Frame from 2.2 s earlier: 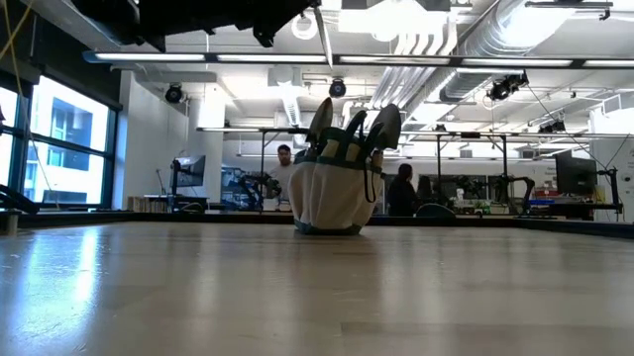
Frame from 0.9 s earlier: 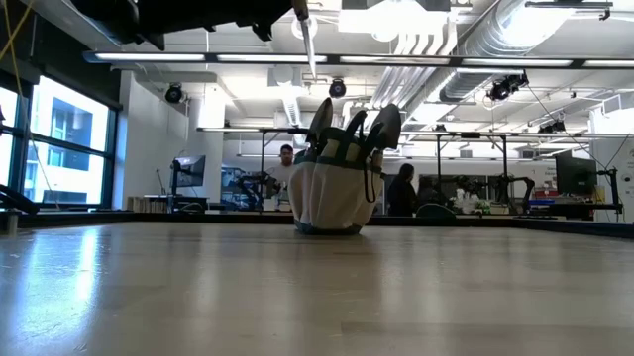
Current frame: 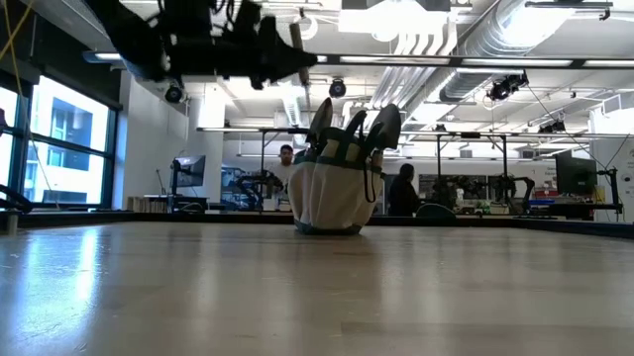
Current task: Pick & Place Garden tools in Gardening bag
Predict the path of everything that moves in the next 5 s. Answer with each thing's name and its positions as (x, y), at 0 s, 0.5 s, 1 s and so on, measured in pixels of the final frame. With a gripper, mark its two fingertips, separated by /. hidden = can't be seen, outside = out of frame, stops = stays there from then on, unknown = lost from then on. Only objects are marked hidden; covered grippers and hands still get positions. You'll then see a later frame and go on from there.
wooden-handled garden tool: (302, 70) (325, 103) (320, 116) (315, 104) (309, 93) (313, 106) (309, 118) (305, 128) (304, 137) stops
robot's left gripper: (315, 62)/(317, 59) (336, 98)/(338, 96) (332, 113)/(335, 112) (321, 95)/(323, 93) (322, 88)/(324, 87) (326, 103)/(328, 101) (320, 124)/(322, 123) (318, 129)/(321, 129) (315, 130)/(322, 127) (306, 109)/(314, 106) (254, 25)/(260, 18)

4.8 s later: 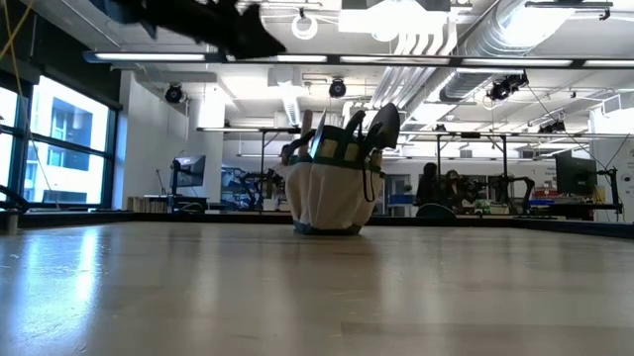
robot's left gripper: (281, 57)/(289, 53) (227, 22)/(231, 16) (175, 12)/(175, 12) outside (126, 20)/(126, 20) (148, 20)/(148, 20) (166, 67)/(166, 67) stops
robot's right gripper: outside outside outside outside (484, 6)/(484, 6) (477, 62)/(477, 62) (480, 78)/(480, 78) (482, 89)/(482, 89) (499, 89)/(499, 89) (506, 62)/(506, 62) (505, 77)/(505, 77)

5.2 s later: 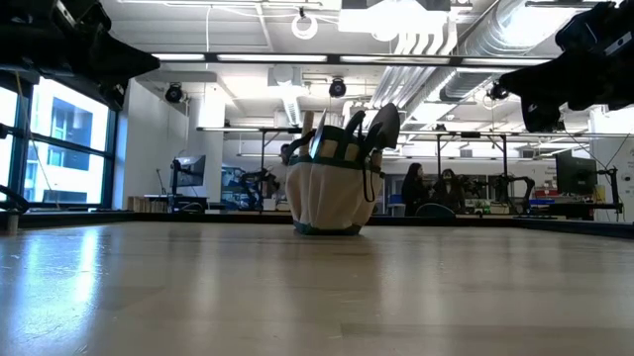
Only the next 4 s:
robot's left gripper: (162, 65)/(162, 65) (176, 84)/(176, 84) (176, 119)/(176, 119) (175, 115)/(175, 115) (153, 88)/(153, 88) stops

